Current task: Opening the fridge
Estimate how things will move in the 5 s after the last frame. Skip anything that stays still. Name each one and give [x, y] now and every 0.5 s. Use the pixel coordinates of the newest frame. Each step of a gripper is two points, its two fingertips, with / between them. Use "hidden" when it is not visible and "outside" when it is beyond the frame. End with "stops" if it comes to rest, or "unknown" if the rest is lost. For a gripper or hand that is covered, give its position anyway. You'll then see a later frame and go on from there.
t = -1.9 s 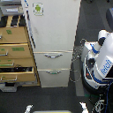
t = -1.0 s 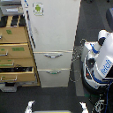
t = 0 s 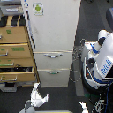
left gripper: [39, 83]/[48, 94] [38, 72]/[48, 81] [37, 61]/[47, 68] [36, 55]/[47, 59] [35, 51]/[46, 54] [36, 45]/[45, 49] [32, 38]/[42, 41] [27, 31]/[38, 33] [26, 29]/[36, 31] [28, 30]/[37, 30] [29, 30]/[36, 30]

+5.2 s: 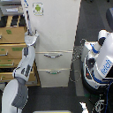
white fridge door: [52, 23] [52, 23] [52, 23] [52, 23] [51, 26] [49, 28] [52, 34] [58, 38] [68, 41] [83, 41] [85, 41]
left gripper: [29, 30]/[36, 30] [29, 30]/[34, 30] [29, 31]/[33, 31] [29, 32]/[32, 31] [32, 41]/[34, 42] [35, 53]/[37, 54] [35, 73]/[37, 76] [37, 80]/[40, 84] [60, 81]/[65, 92] [73, 82]/[79, 99] [78, 85]/[83, 107]

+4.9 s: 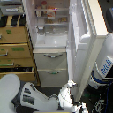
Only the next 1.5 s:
left gripper: [76, 85]/[82, 106] [85, 89]/[89, 111] [61, 81]/[65, 99] [38, 77]/[44, 90]

